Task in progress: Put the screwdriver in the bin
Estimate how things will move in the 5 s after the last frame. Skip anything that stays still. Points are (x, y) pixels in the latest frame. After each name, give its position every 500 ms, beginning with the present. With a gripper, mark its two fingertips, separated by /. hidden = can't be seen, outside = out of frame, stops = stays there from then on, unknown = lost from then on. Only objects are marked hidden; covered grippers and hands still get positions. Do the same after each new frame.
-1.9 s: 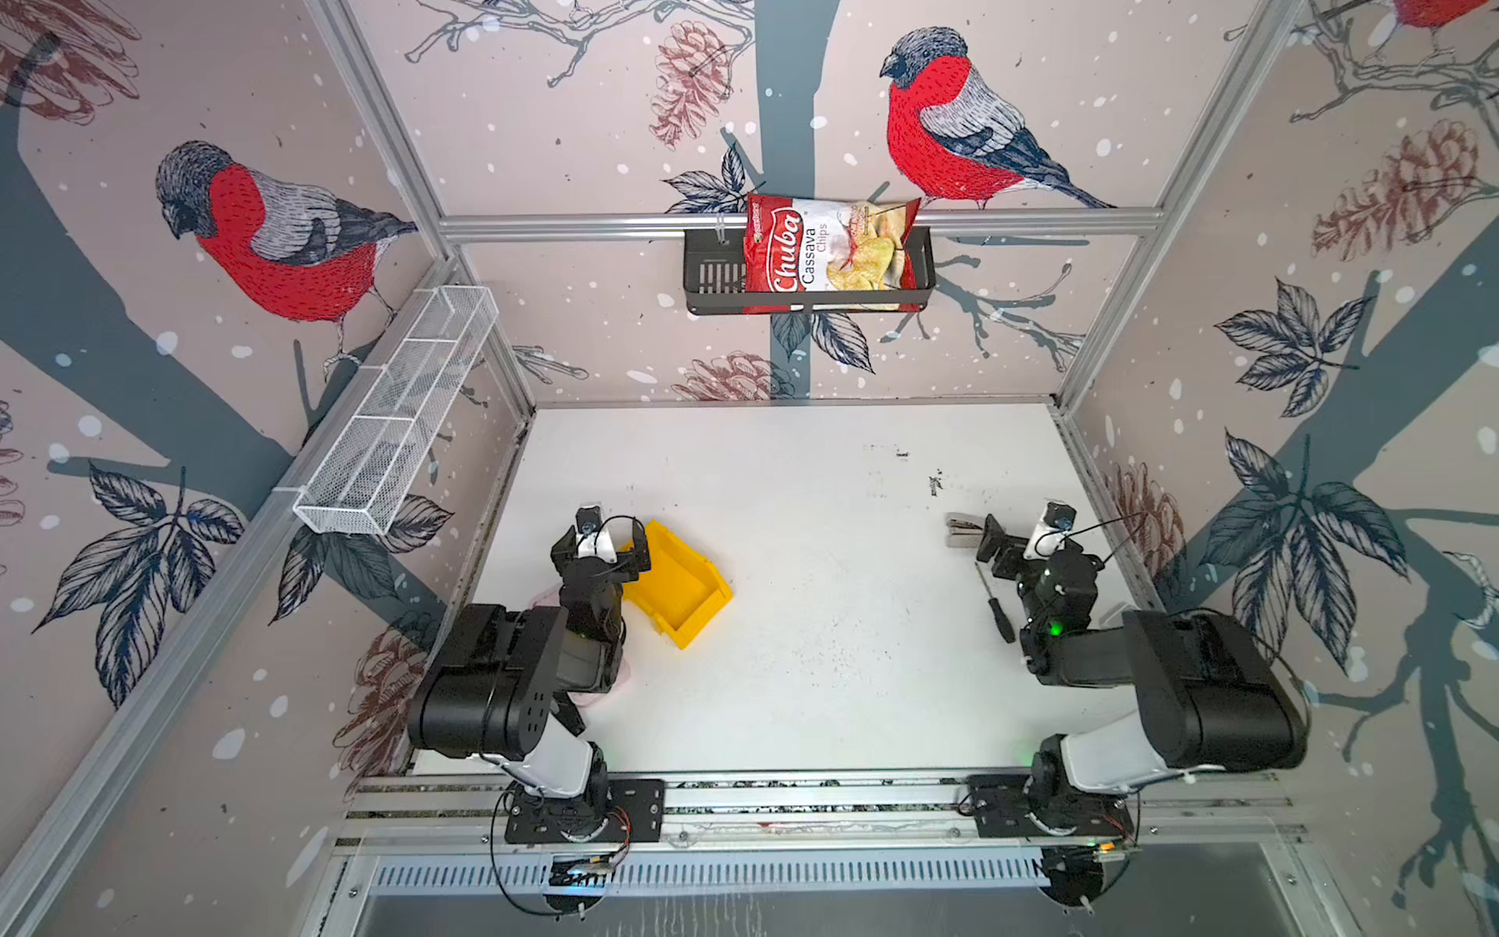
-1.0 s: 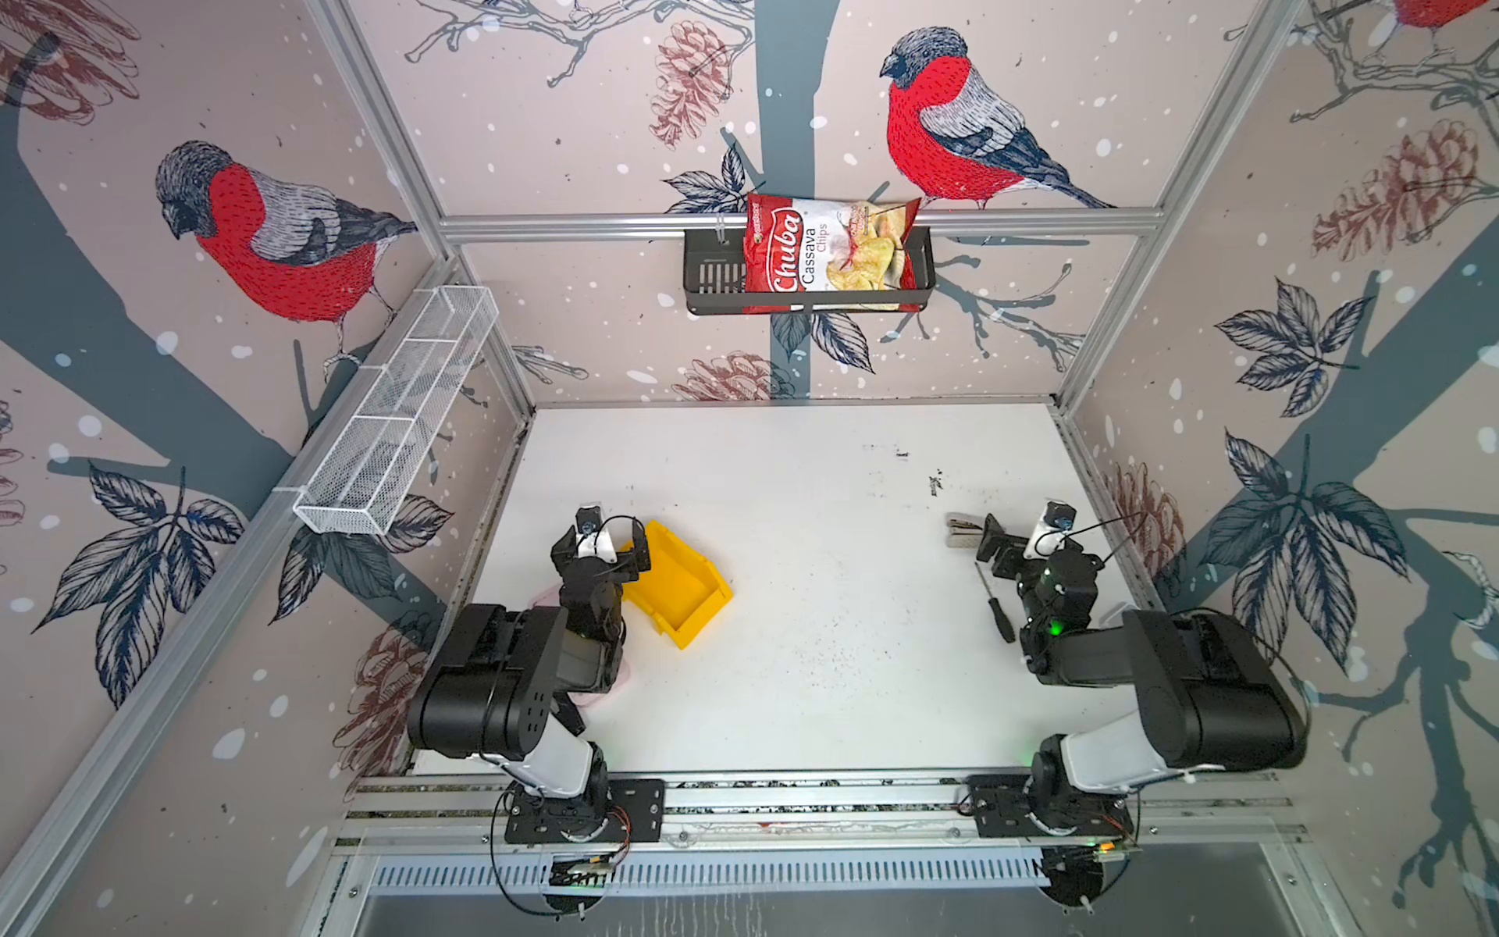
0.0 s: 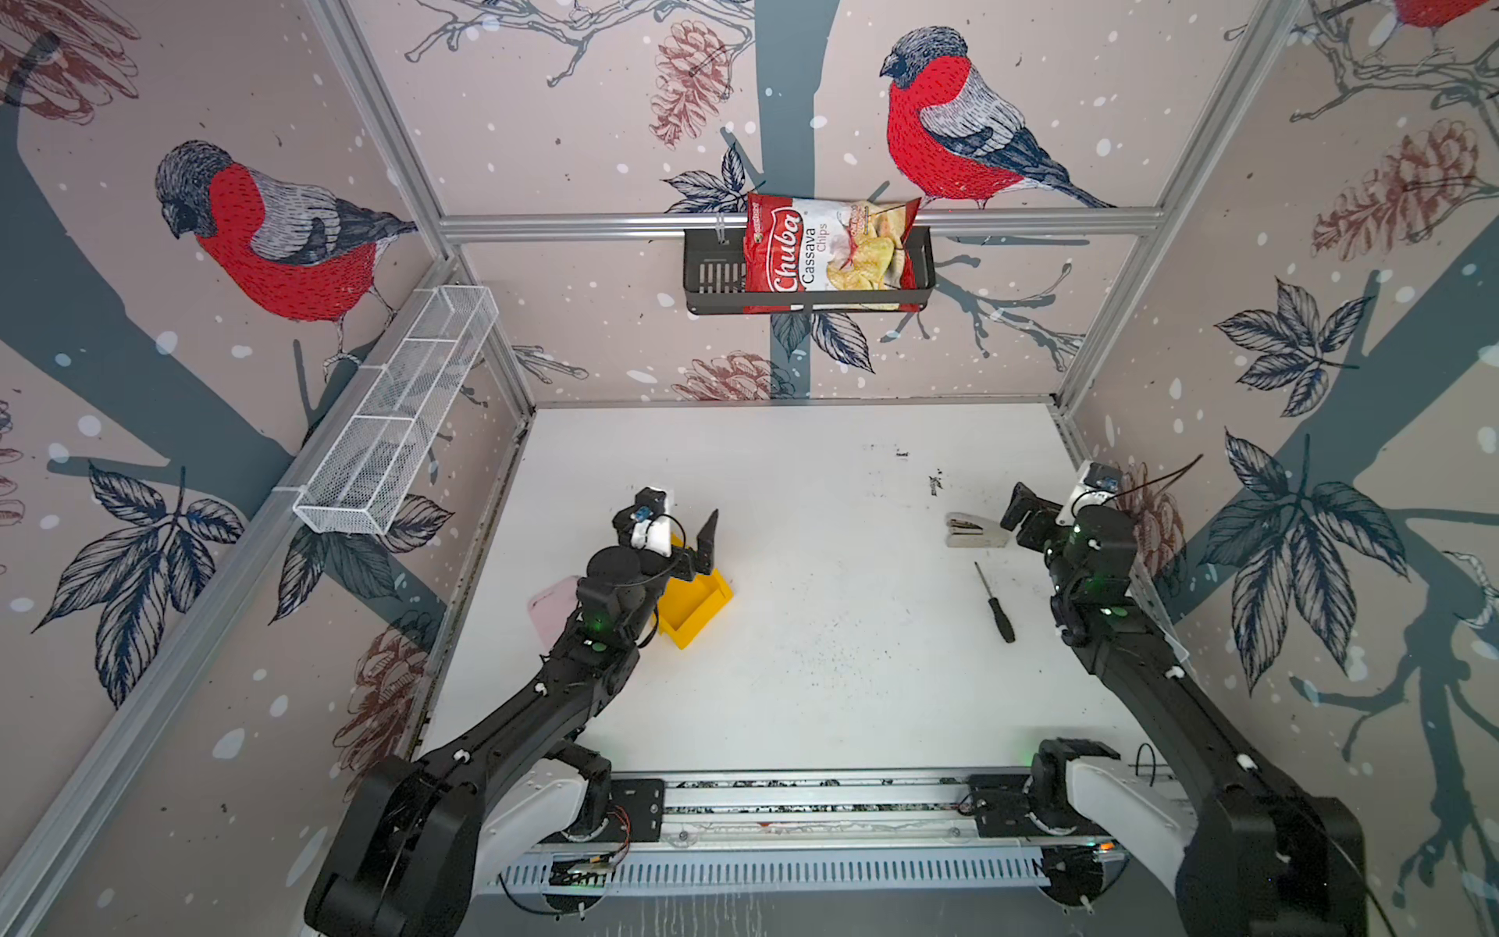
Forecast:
black-handled screwdriver: (995, 604) (995, 604) (995, 604) (995, 604) (995, 604) (996, 604) (998, 604) (972, 536) (926, 483) (901, 469) (891, 473)
robot's left gripper: (659, 496)/(717, 513) (803, 529)/(845, 574) (847, 544)/(877, 600) (839, 545)/(870, 601) (832, 542)/(864, 598) (824, 542)/(857, 597) (824, 542)/(859, 595) (828, 514)/(872, 555) (848, 491)/(886, 521) (872, 479)/(897, 500) (885, 481)/(899, 494)
robot's right gripper: (1019, 486)/(1080, 507) (1000, 545)/(1064, 546) (970, 577)/(1026, 565) (975, 579)/(999, 574) (980, 580)/(990, 578) (980, 583)/(983, 583) (983, 575)/(986, 575) (965, 506)/(967, 505) (912, 452)/(914, 451) (886, 440)/(888, 439) (879, 445)/(880, 443)

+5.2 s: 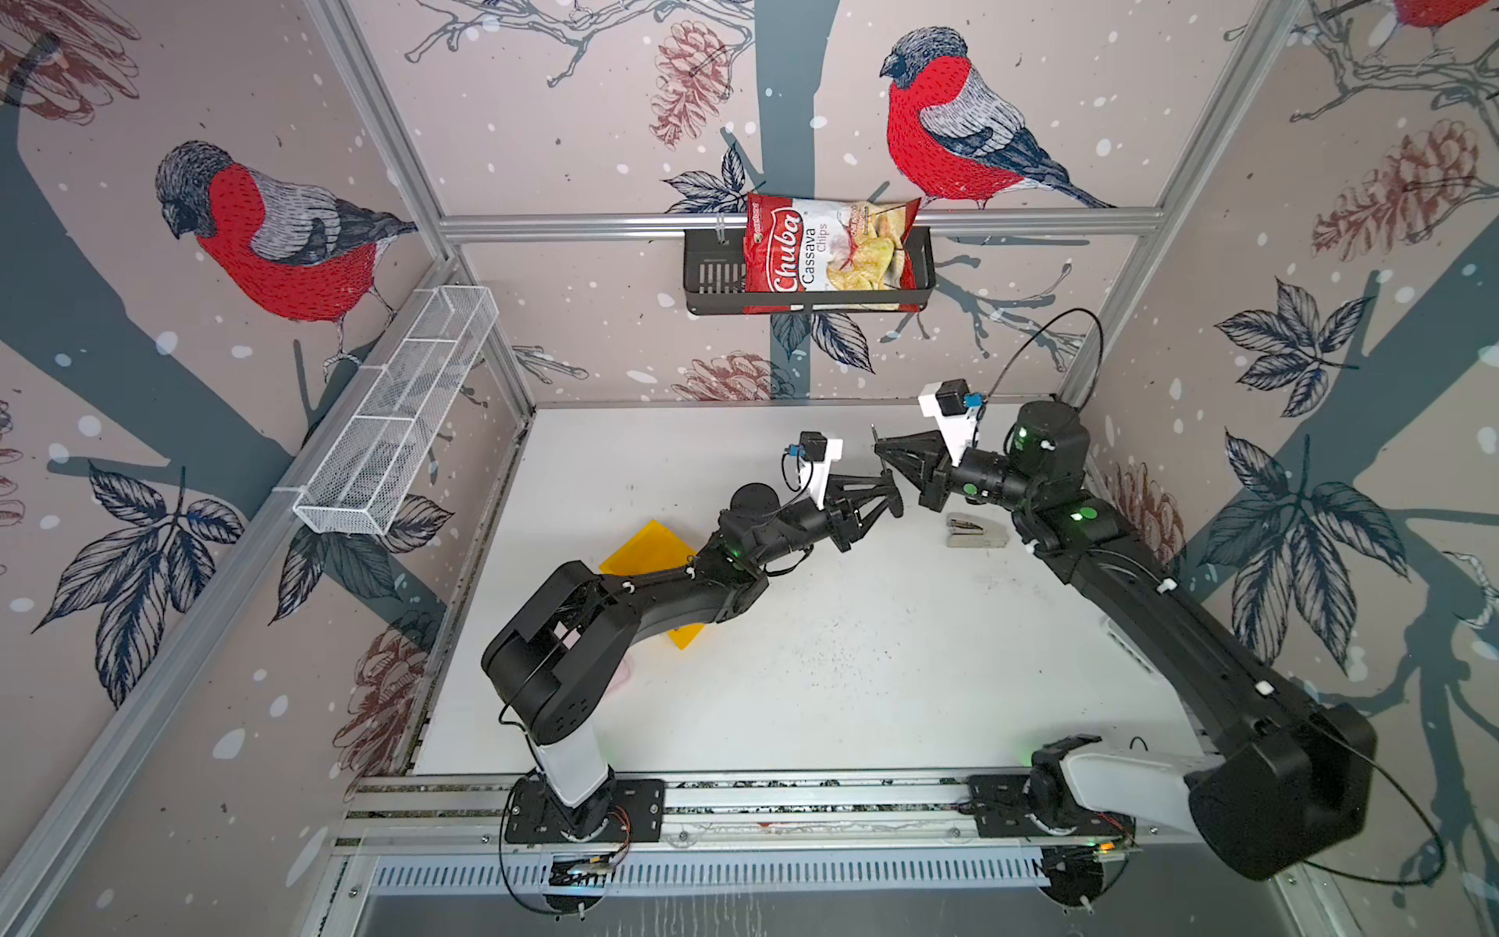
black-handled screwdriver: (888, 476) (881, 483) (868, 489) (843, 497) (769, 515) (696, 541) hidden hidden (669, 586) stops
robot's left gripper: (887, 482)/(897, 492) (888, 484)/(895, 490) (886, 488)/(891, 492) (849, 495)/(854, 499) (775, 512)/(782, 513) (689, 533)/(696, 529) (675, 563)/(681, 557) (674, 573)/(679, 566) (679, 584)/(685, 578) (666, 579)/(685, 558) (640, 544)/(681, 508)
robot's right gripper: (876, 447)/(878, 445) (866, 456)/(868, 454) (863, 464)/(872, 448) (864, 489)/(893, 440) (829, 532)/(850, 472) (781, 570)/(793, 503) (770, 581)/(781, 513) (779, 593)/(785, 525) (782, 592)/(790, 525) (797, 580)/(811, 517) (821, 543)/(847, 487)

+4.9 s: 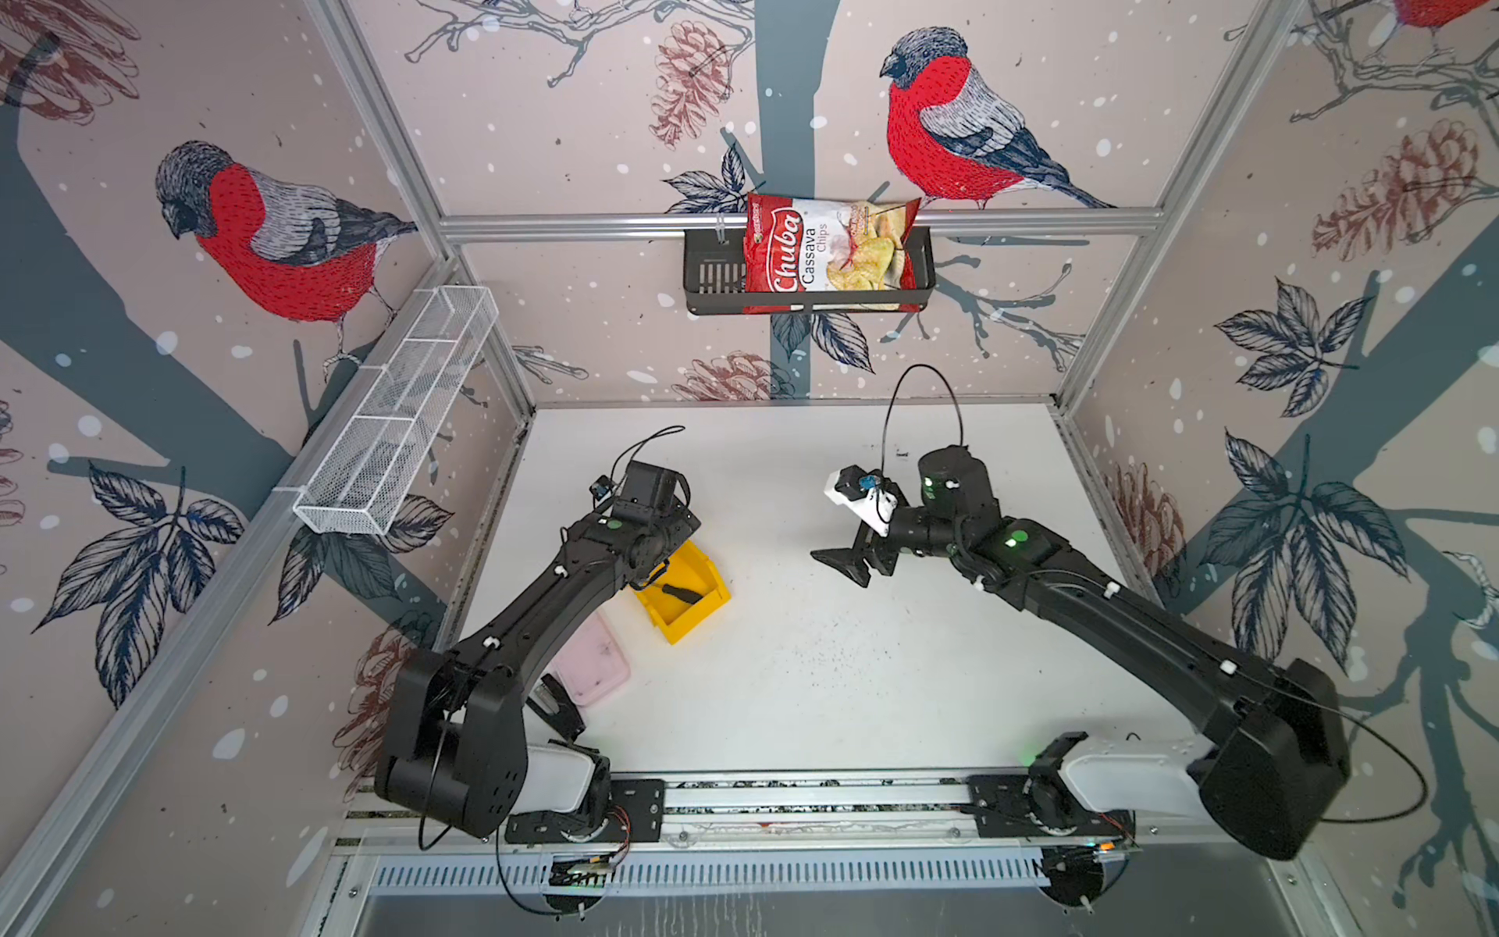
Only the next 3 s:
robot's left gripper: (646, 554)/(683, 518) (608, 522)/(662, 495) (585, 540)/(647, 530) (582, 552)/(645, 547) (577, 538)/(637, 533) (576, 525)/(634, 519) (576, 526)/(634, 519)
robot's right gripper: (813, 553)/(836, 494) (876, 502)/(920, 464) (983, 508)/(1044, 514) (1007, 528)/(1067, 547) (996, 521)/(1056, 536) stops

